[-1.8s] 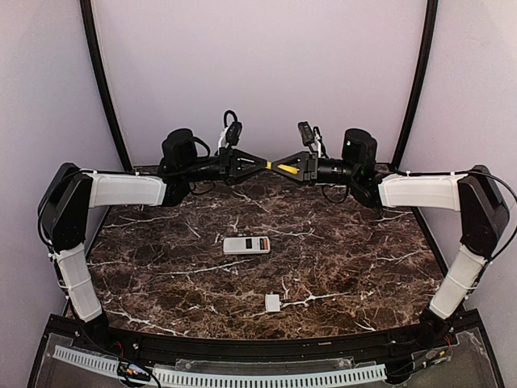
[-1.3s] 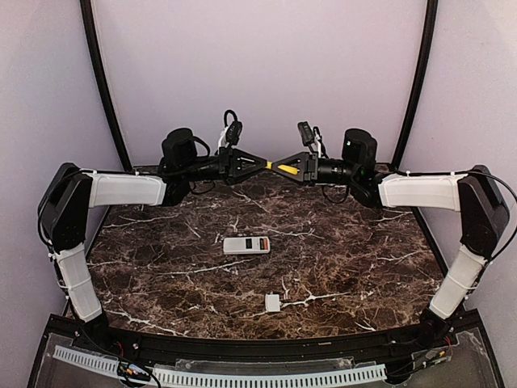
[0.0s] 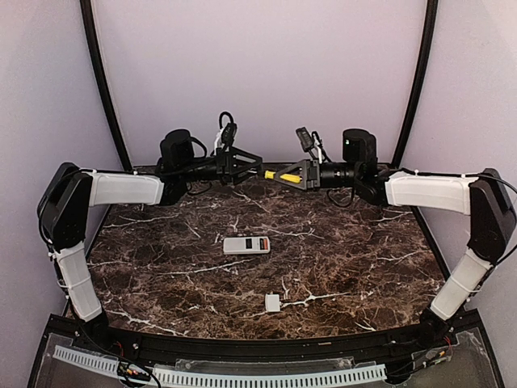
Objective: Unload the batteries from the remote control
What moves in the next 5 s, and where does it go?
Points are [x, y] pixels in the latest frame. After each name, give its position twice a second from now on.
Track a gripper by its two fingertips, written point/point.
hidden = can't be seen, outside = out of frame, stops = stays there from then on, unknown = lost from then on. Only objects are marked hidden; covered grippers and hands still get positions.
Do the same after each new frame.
yellow-handled screwdriver: [278, 176] [286, 185] [291, 196] [292, 208] [290, 214] [283, 223] [278, 229] [276, 234] [275, 234] stops
robot's left gripper: [261, 169]/[261, 161] [248, 179]/[256, 170] [216, 200]/[236, 197] [194, 230]/[214, 231] [202, 241]/[222, 244] [211, 246]/[231, 249] [214, 248]/[232, 250] [218, 245]/[235, 246] [219, 246]/[235, 247] [220, 248]/[236, 249] [222, 251]/[235, 252]
robot's right gripper: [275, 178]/[275, 179] [283, 186]/[285, 186] [292, 196]/[295, 197] [293, 208]/[296, 208] [292, 214]/[296, 214] [283, 224]/[288, 223] [280, 228]/[284, 228] [278, 235]/[283, 235] [277, 233]/[282, 233] [276, 233]/[281, 232] [272, 234]/[277, 233]

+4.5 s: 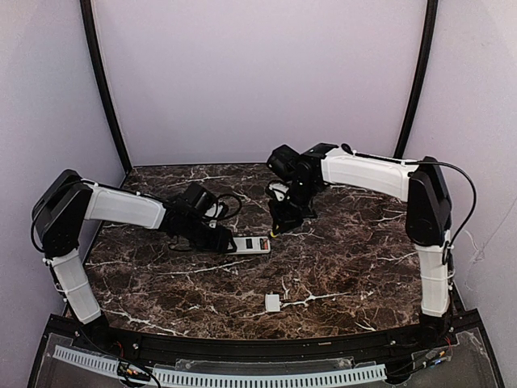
yellow-handled screwdriver: [273, 234] [271, 234] [271, 234] [271, 234] [275, 234] [280, 235] [285, 236] [288, 244] [288, 245] [288, 238] [293, 228]
robot's left gripper: [220, 248]/[236, 249] [222, 251]/[235, 252] [223, 251]/[234, 252] [223, 251]/[234, 252] [223, 251]/[234, 252] [223, 252]/[234, 252] [223, 252]/[234, 252] [223, 252]/[234, 252] [223, 252]/[234, 252] [223, 246]/[240, 249] [225, 215]/[243, 234]
robot's right gripper: [275, 233]/[280, 232] [272, 234]/[277, 233] [272, 234]/[277, 233] [272, 235]/[277, 234] [277, 236]/[282, 235] [282, 237]/[285, 237] [285, 239]/[288, 240] [287, 250]/[290, 250] [287, 251]/[290, 251] [288, 243]/[291, 244] [292, 233]/[295, 233]

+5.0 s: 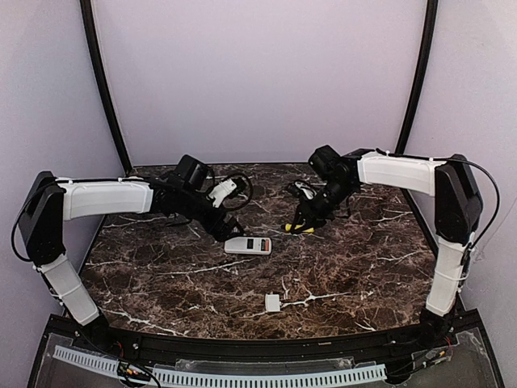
yellow-handled screwdriver: [293, 228] [306, 231] [310, 234] [309, 234] [307, 233] [306, 228] [299, 227] [294, 228] [291, 229] [285, 232] [282, 234]
white remote control: [248, 246] [248, 246] [248, 246] [248, 246] [249, 243] [249, 243] [250, 236] [252, 232] [252, 233] [250, 237] [248, 239]
small dark green battery: [263, 245] [263, 245] [263, 245] [263, 245] [264, 243] [264, 242] [265, 235] [268, 231] [268, 232] [266, 235] [263, 238]
robot's left gripper: [226, 213]/[243, 234] [247, 209]/[242, 238] [246, 231]/[238, 256] [244, 237]/[240, 260] [246, 237]/[246, 253] [245, 237]/[246, 252] [244, 230]/[246, 247] [248, 225]/[250, 242] [248, 225]/[250, 243] [246, 228]/[248, 246] [245, 231]/[246, 249]
robot's right gripper: [293, 232]/[296, 232] [305, 235]/[309, 235] [309, 237]/[313, 237] [308, 239]/[312, 239] [306, 236]/[310, 236] [305, 232]/[309, 232] [295, 228]/[299, 228] [293, 234]/[297, 233] [291, 234]/[295, 233] [287, 237]/[292, 235] [282, 239]/[287, 238]

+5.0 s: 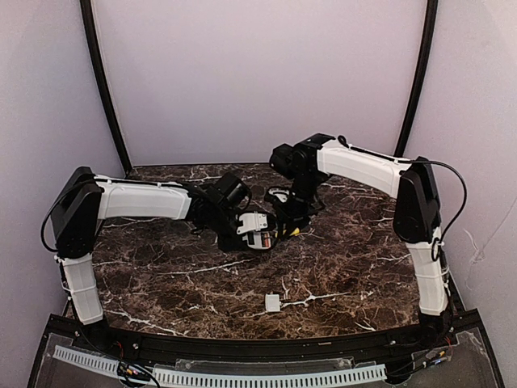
yellow-handled screwdriver: [282, 234] [280, 241] [294, 242] [296, 242] [299, 244] [300, 244] [301, 243] [301, 239] [301, 237] [302, 232] [304, 228]
small dark green battery: [263, 238] [261, 246] [266, 243] [267, 241] [267, 243] [269, 243] [329, 288] [359, 289] [378, 286] [386, 285] [386, 285]
robot's right gripper: [282, 239]/[287, 238] [280, 246]/[284, 246] [292, 248]/[295, 248] [294, 248]/[297, 248] [297, 250]/[299, 250] [299, 249]/[300, 249] [299, 248]/[300, 248] [299, 245]/[300, 245] [299, 242]/[302, 242] [301, 237]/[304, 237] [302, 233]/[306, 233]

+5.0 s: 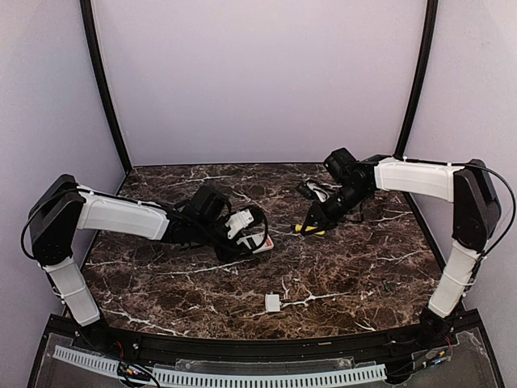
yellow-handled screwdriver: [304, 229] [302, 220] [301, 218] [302, 219] [303, 218] [304, 216] [306, 218] [309, 219] [312, 220] [314, 219] [313, 216]
white remote control: [251, 245] [236, 251] [232, 253] [230, 256] [230, 256] [230, 256] [230, 256] [231, 256] [236, 252] stops
robot's left gripper: [242, 238]/[250, 254] [225, 249]/[240, 259] [219, 252]/[238, 254] [217, 254]/[240, 255] [210, 247]/[242, 253] [202, 247]/[227, 257] [213, 264]/[230, 266] [219, 271]/[234, 271] [239, 267]/[253, 265] [255, 255]/[269, 253] [229, 205]/[252, 219]
robot's right gripper: [302, 234]/[305, 233] [300, 223]/[304, 223] [299, 222]/[303, 222] [300, 224]/[304, 224] [301, 224]/[304, 224] [302, 221]/[306, 221] [305, 223]/[309, 223] [307, 224]/[311, 224] [310, 226]/[314, 226] [313, 224]/[317, 224] [313, 222]/[317, 221]

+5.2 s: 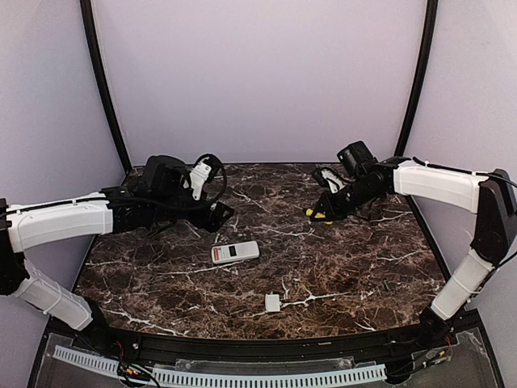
yellow-handled screwdriver: [313, 214] [312, 215] [311, 216] [310, 218] [308, 219] [309, 218] [306, 219] [292, 224] [287, 232] stops
white remote control: [235, 252] [235, 252] [235, 252] [235, 252] [235, 252] [235, 252] [239, 249] [248, 241] [255, 237] [259, 239] [264, 242]
robot's left gripper: [207, 195]/[233, 212] [202, 214]/[212, 247] [202, 228]/[205, 259] [210, 228]/[216, 255] [213, 239]/[216, 265] [215, 245]/[217, 269] [218, 246]/[219, 263] [229, 235]/[231, 253] [233, 233]/[235, 252] [239, 232]/[241, 251] [245, 236]/[246, 255]
robot's right gripper: [312, 218]/[316, 218] [310, 212]/[313, 212] [310, 220]/[313, 219] [308, 222]/[311, 221] [307, 223]/[310, 223] [308, 223]/[312, 222] [307, 223]/[310, 223] [287, 231]/[289, 231] [285, 237]/[287, 237] [286, 240]/[288, 240] [286, 242]/[288, 242]

